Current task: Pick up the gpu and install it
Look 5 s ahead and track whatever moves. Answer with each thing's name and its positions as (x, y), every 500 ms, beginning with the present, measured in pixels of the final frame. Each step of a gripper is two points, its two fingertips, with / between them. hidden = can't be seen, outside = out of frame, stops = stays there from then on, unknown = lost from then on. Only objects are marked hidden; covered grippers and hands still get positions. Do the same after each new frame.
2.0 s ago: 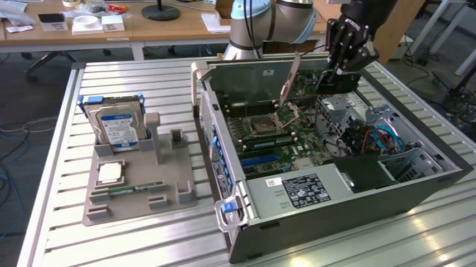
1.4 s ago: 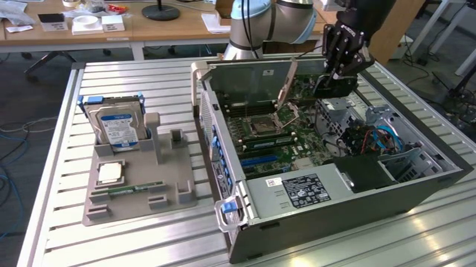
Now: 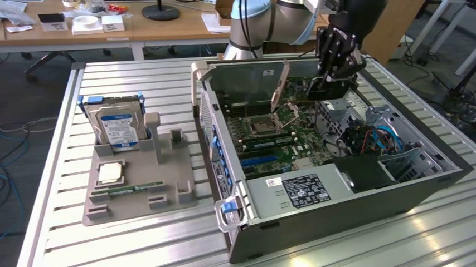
graphics card with metal bracket: (309, 89) (307, 89) (306, 89) (306, 89) (304, 90) (303, 90) (303, 90) (301, 90) (300, 90) (298, 91) (296, 91)
gripper: (318, 84)/(322, 89) (316, 84)/(320, 89) (316, 84)/(320, 89) (315, 84)/(319, 89) (314, 84)/(317, 89) (313, 84)/(317, 89) (313, 84)/(317, 89) (313, 84)/(316, 90) (311, 84)/(314, 90) (308, 85)/(312, 90) (305, 85)/(309, 90)

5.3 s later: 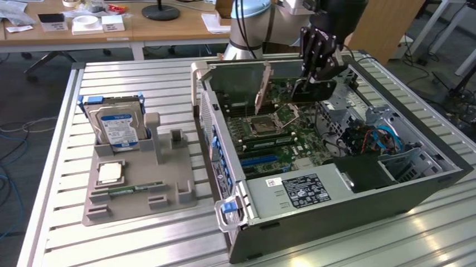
graphics card with metal bracket: (294, 91) (293, 92) (291, 92) (290, 93) (289, 93) (288, 95) (287, 96) stops
gripper: (303, 85)/(306, 91) (300, 85)/(303, 91) (299, 86)/(302, 91) (299, 86)/(302, 91) (298, 87)/(301, 93) (297, 90)/(301, 96) (297, 92)/(300, 98) stops

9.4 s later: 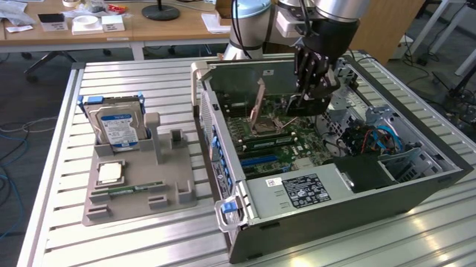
graphics card with metal bracket: (289, 105) (289, 106) (289, 107) (289, 107) (289, 108) (289, 108) (289, 109) (289, 109) (288, 111) (287, 113) (286, 115)
gripper: (298, 101)/(301, 106) (298, 102)/(301, 108) (298, 103)/(301, 108) (298, 103)/(301, 109) (298, 103)/(301, 109) (298, 104)/(302, 109) (298, 104)/(302, 110) (298, 105)/(302, 111) (298, 106)/(301, 112) (297, 108)/(300, 114) (295, 110)/(299, 116)

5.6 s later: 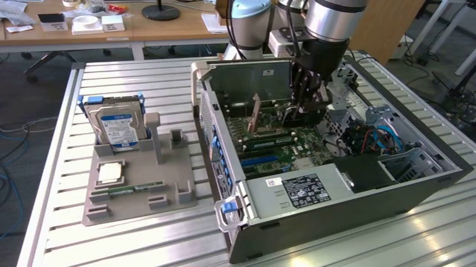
graphics card with metal bracket: (285, 117) (284, 118) (283, 120) (282, 122) (282, 124) (280, 126) (278, 128) (276, 130) (276, 131) stops
gripper: (294, 112)/(297, 118) (293, 113)/(296, 119) (292, 115)/(295, 121) (291, 117)/(294, 123) (291, 120)/(294, 126) (289, 122)/(292, 128) (287, 124)/(290, 130) (285, 126)/(288, 132) (284, 127)/(287, 133) stops

